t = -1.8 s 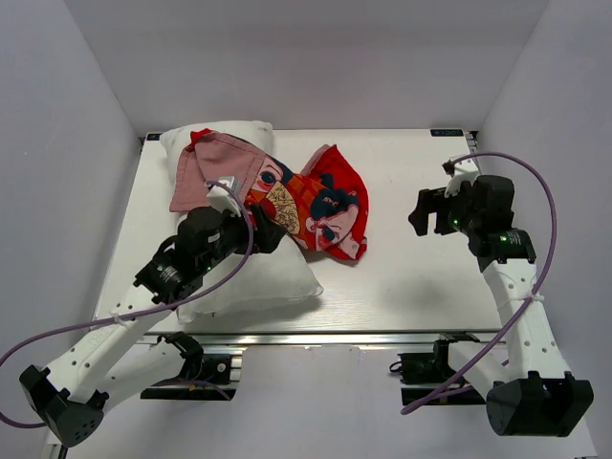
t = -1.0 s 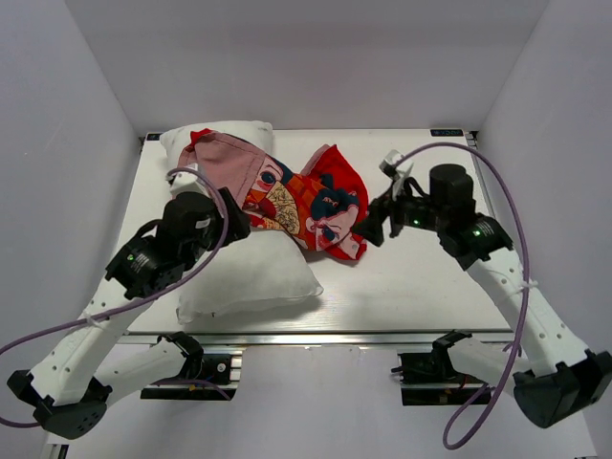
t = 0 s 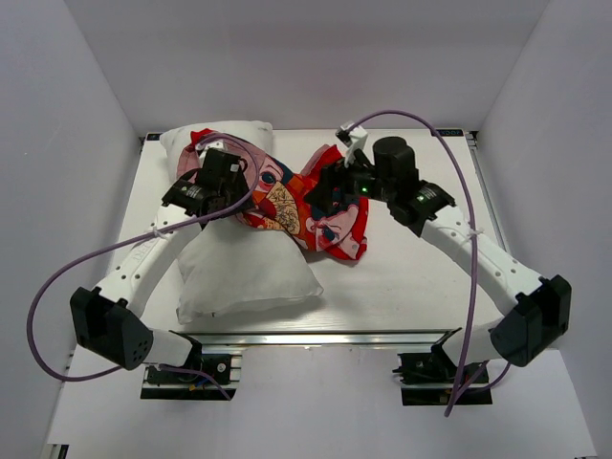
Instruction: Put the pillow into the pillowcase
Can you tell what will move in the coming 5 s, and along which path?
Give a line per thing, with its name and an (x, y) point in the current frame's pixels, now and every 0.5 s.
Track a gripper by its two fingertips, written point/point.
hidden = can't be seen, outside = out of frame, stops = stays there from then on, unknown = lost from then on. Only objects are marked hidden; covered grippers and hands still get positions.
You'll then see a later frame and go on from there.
red and pink patterned pillowcase: (278, 194) (287, 196) (309, 208) (315, 221) (316, 213) (316, 212) (315, 211) (314, 210) (343, 210) (382, 211) (409, 213)
robot's left gripper: (226, 209)/(247, 202) (264, 197)/(264, 197) (399, 172)/(399, 172) (374, 174)/(399, 182) (258, 197)/(291, 198) (229, 233)/(258, 227) (230, 235)/(260, 229) (229, 239)/(258, 233) (238, 238)/(267, 232) (247, 236)/(276, 231) (256, 238)/(286, 235)
robot's right gripper: (304, 197)/(324, 183) (332, 186)/(355, 176) (411, 147)/(439, 148) (422, 188)/(449, 175) (337, 267)/(338, 230) (313, 273)/(314, 240) (297, 267)/(303, 237) (299, 233)/(305, 220) (318, 194)/(318, 194) (494, 123)/(494, 123) (471, 153)/(500, 142)

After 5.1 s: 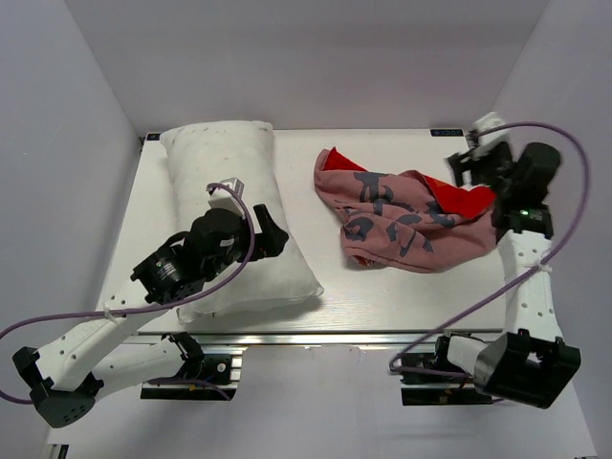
red and pink patterned pillowcase: (408, 214) (411, 214) (410, 213) (386, 213) (357, 226) (355, 240) (356, 240) (356, 240) (358, 238) (359, 242) (360, 253)
robot's left gripper: (256, 238)/(286, 235) (243, 241)/(271, 236) (245, 247)/(273, 241) (257, 246)/(285, 241) (248, 246)/(276, 240) (247, 243)/(276, 237) (246, 243)/(274, 237) (243, 244)/(271, 237) (239, 246)/(267, 239) (222, 234)/(252, 227) (223, 230)/(253, 223)
robot's right gripper: (447, 158)/(474, 141) (339, 229)/(354, 207) (356, 220)/(356, 220) (367, 131)/(367, 131) (404, 236)/(404, 236) (400, 242)/(413, 215) (349, 238)/(361, 221) (347, 234)/(354, 226) (354, 203)/(354, 203) (385, 288)/(385, 288) (359, 331)/(359, 331)

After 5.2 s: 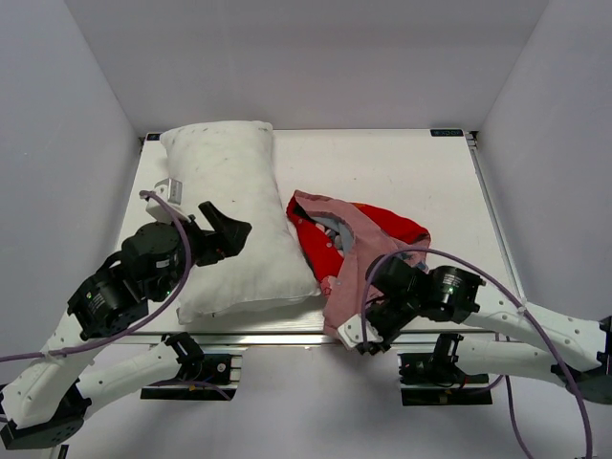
white pillow: (235, 221) (235, 221) (235, 221) (235, 221) (235, 221) (235, 221) (236, 213) (236, 197) (250, 207) (252, 208) (254, 191)
red and pink patterned pillowcase: (360, 257) (361, 265) (361, 266) (362, 265) (363, 257) (366, 254) (368, 253) (368, 251) (374, 241) (374, 234) (371, 242)
robot's left gripper: (220, 231)/(250, 224) (224, 236)/(255, 229) (231, 245)/(261, 239) (238, 251)/(268, 246) (247, 251)/(281, 254) (253, 234)/(281, 251) (257, 258)/(257, 259) (259, 193)/(259, 193) (283, 205)/(283, 205) (279, 210)/(279, 210) (290, 181)/(290, 181)
robot's right gripper: (358, 349)/(351, 340) (323, 278)/(328, 246) (340, 236)/(357, 224) (339, 238)/(350, 232) (354, 203)/(354, 203) (369, 190)/(369, 190) (375, 194)/(375, 194) (397, 187)/(397, 187) (395, 165)/(395, 165) (381, 153)/(381, 153) (366, 172)/(366, 172)

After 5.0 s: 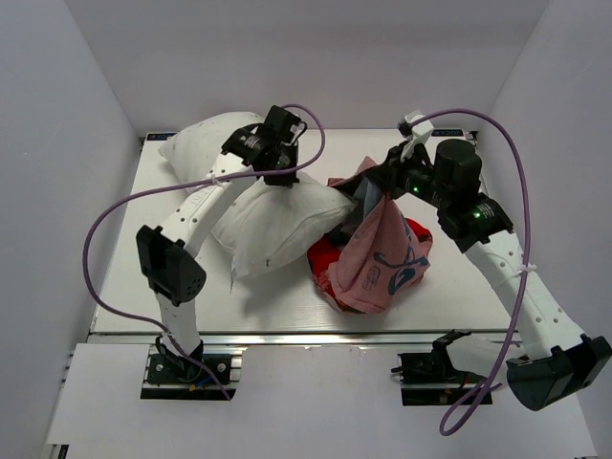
white pillow: (254, 192) (255, 178) (253, 173) (254, 173) (258, 187) stops
red and pink patterned pillowcase: (371, 242) (371, 239) (371, 227) (371, 215) (378, 233) stops
robot's left gripper: (289, 183)/(289, 183) (303, 155)/(303, 155) (309, 140)/(309, 140) (305, 141)/(305, 141) (316, 186)/(316, 186) (309, 187)/(309, 187) (313, 173)/(313, 173) (272, 156)/(292, 152) (280, 242)/(304, 245) (286, 260)/(309, 259) (306, 253)/(313, 253)
robot's right gripper: (367, 171)/(367, 171) (334, 167)/(334, 167) (321, 124)/(321, 124) (321, 94)/(321, 94) (332, 162)/(332, 162) (327, 123)/(327, 123) (316, 179)/(321, 177) (352, 167)/(368, 155) (347, 259)/(360, 244) (344, 252)/(357, 238) (343, 247)/(346, 244)

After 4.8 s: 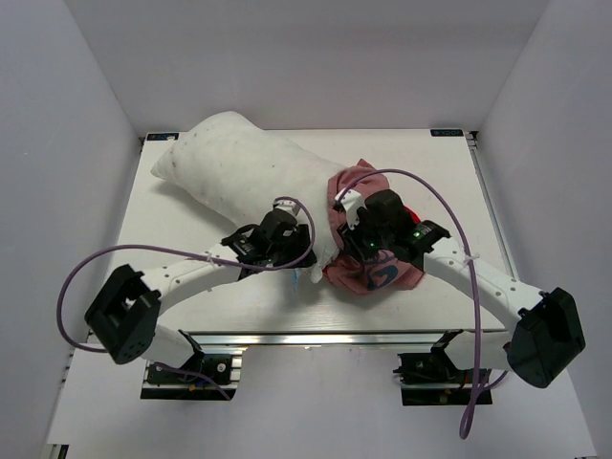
white pillow: (258, 186) (257, 182) (258, 173) (260, 175) (262, 186) (263, 188) (264, 190) (265, 190) stops
robot's left gripper: (298, 260)/(315, 259) (309, 238)/(311, 238) (321, 184)/(322, 184) (331, 222)/(333, 222) (332, 250)/(334, 250) (329, 252)/(337, 252) (276, 235)/(300, 237) (283, 248)/(289, 249) (305, 232)/(309, 233) (268, 220)/(290, 223) (270, 169)/(298, 172)
robot's right gripper: (344, 250)/(351, 242) (339, 235)/(339, 235) (322, 209)/(322, 209) (321, 185)/(321, 185) (332, 187)/(332, 187) (315, 196)/(315, 196) (337, 223)/(337, 223) (331, 219)/(331, 219) (313, 200)/(313, 200) (329, 222)/(342, 211) (369, 166)/(394, 161)

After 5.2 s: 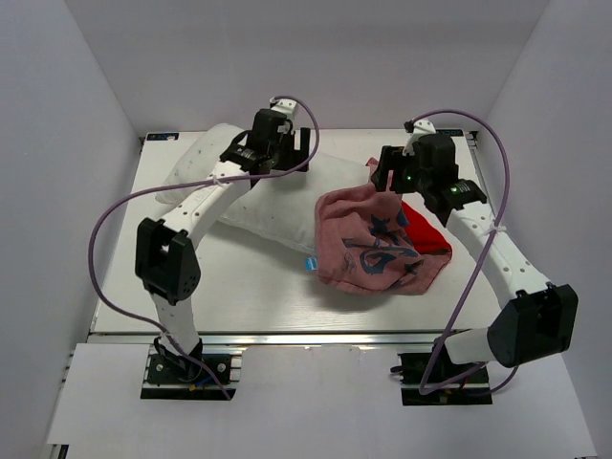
white pillow: (270, 190) (267, 194) (259, 223) (252, 232) (252, 233) (251, 234) (261, 230) (275, 223) (262, 221) stops
red and pink patterned pillowcase: (378, 238) (375, 235) (373, 253) (373, 264) (372, 264) (370, 266) (363, 242) (369, 237) (376, 236) stops
robot's left gripper: (278, 157)/(307, 161) (296, 191)/(296, 191) (276, 215)/(276, 215) (276, 224)/(276, 224) (273, 227)/(273, 227) (274, 227)/(274, 227) (275, 199)/(275, 199) (282, 180)/(282, 180) (285, 186)/(290, 186) (250, 167)/(279, 169) (241, 262)/(266, 255)
robot's right gripper: (372, 177)/(396, 176) (373, 182)/(396, 182) (368, 179)/(389, 177) (340, 199)/(355, 193) (349, 212)/(355, 209) (326, 205)/(326, 205) (281, 167)/(281, 167) (282, 149)/(282, 149) (302, 178)/(318, 167) (334, 219)/(349, 201) (324, 266)/(339, 254)

